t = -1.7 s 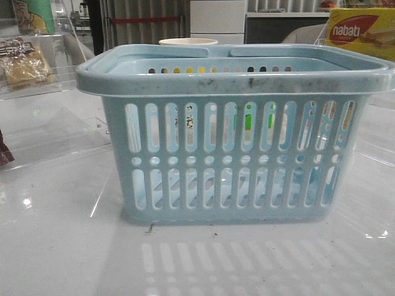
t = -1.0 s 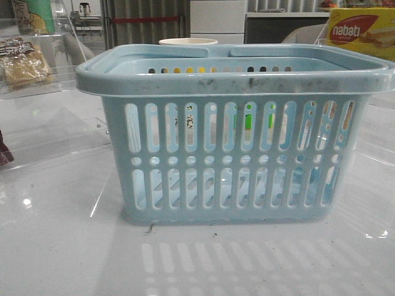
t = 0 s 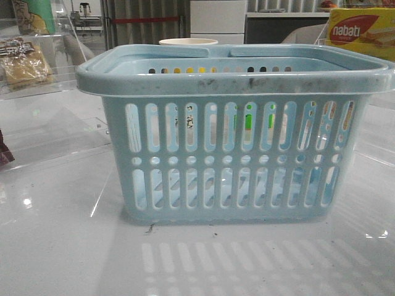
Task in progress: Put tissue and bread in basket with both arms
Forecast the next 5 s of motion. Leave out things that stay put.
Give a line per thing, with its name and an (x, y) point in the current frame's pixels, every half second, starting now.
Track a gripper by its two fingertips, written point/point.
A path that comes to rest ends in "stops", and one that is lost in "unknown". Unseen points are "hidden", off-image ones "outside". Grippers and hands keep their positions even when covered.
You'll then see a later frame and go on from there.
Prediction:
black tissue pack: hidden hidden hidden hidden hidden hidden hidden hidden (250, 59) (261, 118) (273, 184)
right gripper: outside outside outside outside outside outside outside outside (241, 63)/(269, 58) (241, 37)/(283, 34) (242, 8)/(297, 7)

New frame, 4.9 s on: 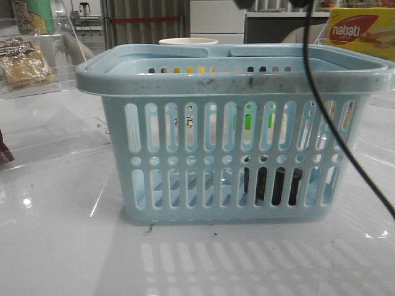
bread in clear wrapper: (25, 64) (25, 64) (25, 64) (25, 64) (25, 64) (26, 65) (26, 65) (26, 54) (25, 5) hidden (199, 46)
left gripper: outside outside outside outside outside outside (22, 73)/(28, 64) (16, 68)/(24, 59) outside outside (183, 38)/(198, 33)

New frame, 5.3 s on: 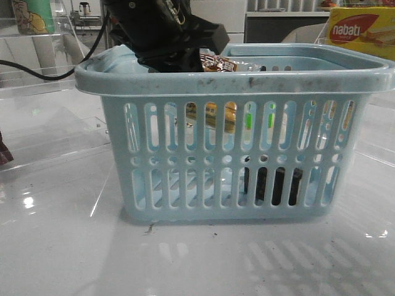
bread in clear wrapper: (211, 96) (191, 152) stops
left gripper: (195, 97)/(209, 91) (190, 100)/(216, 92) (199, 87)/(222, 80) outside outside outside outside outside outside outside outside

